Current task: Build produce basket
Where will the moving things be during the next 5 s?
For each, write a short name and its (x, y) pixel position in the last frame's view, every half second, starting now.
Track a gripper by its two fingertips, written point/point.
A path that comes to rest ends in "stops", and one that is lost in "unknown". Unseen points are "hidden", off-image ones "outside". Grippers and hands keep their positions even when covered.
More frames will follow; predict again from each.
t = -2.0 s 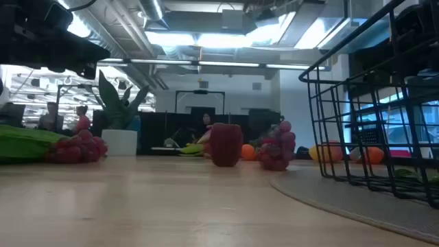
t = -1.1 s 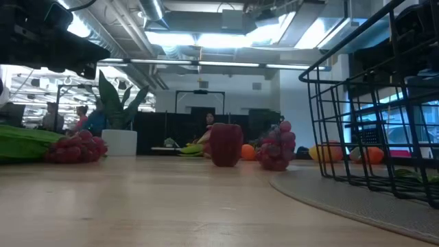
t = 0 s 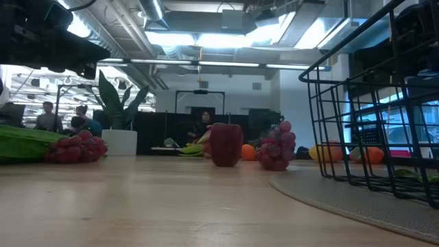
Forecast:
robot's left gripper: (110, 55)/(110, 55) (113, 45)/(113, 45) (118, 35)/(118, 35) (121, 53)/(121, 53) (122, 46)/(122, 46) (122, 54)/(124, 50) (141, 61)/(144, 59) (176, 89)/(178, 89) (188, 125)/(190, 126) (189, 141)/(191, 143) (186, 149)/(189, 150)
robot's right gripper: (356, 61)/(356, 61) (356, 58)/(356, 58) (356, 56)/(356, 56) (351, 39)/(350, 39) (333, 46)/(333, 46) (329, 49)/(329, 49) (329, 49)/(329, 49) (329, 49)/(329, 49) (327, 51)/(327, 51) stops

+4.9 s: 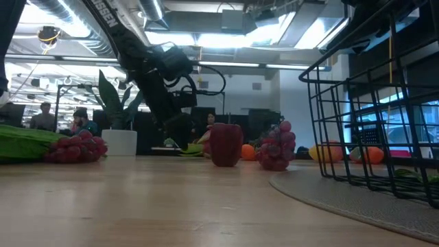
pink dragon fruit: (211, 145) (210, 143) (209, 142) (214, 124) (227, 81) (248, 26) hidden (329, 3) (362, 13) (369, 31) (370, 50)
robot's left gripper: (187, 147)/(189, 149) (187, 153)/(189, 154) (191, 146)/(191, 146) (204, 109)/(204, 109) (220, 50)/(220, 50) outside outside outside outside outside outside
robot's right gripper: (328, 54)/(328, 54) (328, 55)/(328, 55) (328, 55)/(328, 55) (327, 54)/(327, 54) (325, 45)/(325, 45) (324, 2)/(324, 2) outside outside outside outside outside

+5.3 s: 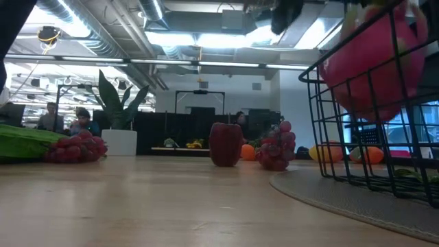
pink dragon fruit: (373, 62) (375, 63) (378, 64) (379, 65) (372, 77) (378, 104) (380, 110) (378, 116) (378, 117) stops
robot's left gripper: outside outside outside outside outside (376, 4)/(376, 4) (357, 27)/(357, 27) (345, 44)/(346, 42) (336, 47)/(342, 40) (319, 31)/(324, 24) (275, 7)/(280, 0)

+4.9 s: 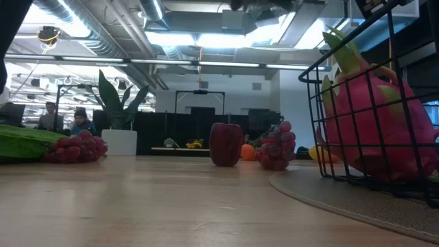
robot's left gripper: (290, 7)/outside (208, 10)/(213, 5) (156, 16)/(163, 13) outside outside outside outside outside outside outside outside

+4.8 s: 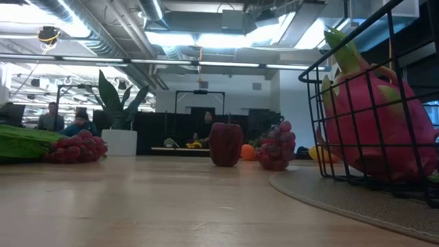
robot's left gripper: outside outside outside outside outside outside outside outside (0, 59)/(95, 49) outside/(93, 109) (12, 159)/(102, 145)

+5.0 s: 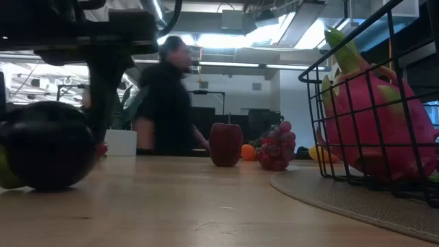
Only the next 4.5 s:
dark purple eggplant: (45, 146) (38, 145) (34, 145) (30, 146) (29, 135) (63, 64) (181, 1) hidden hidden hidden
robot's left gripper: (12, 159)/(102, 145) (14, 159)/(99, 147) (5, 161)/(95, 148) (16, 159)/(86, 149) (29, 145)/(85, 136) (87, 87)/(123, 66) (191, 8)/outside outside outside outside

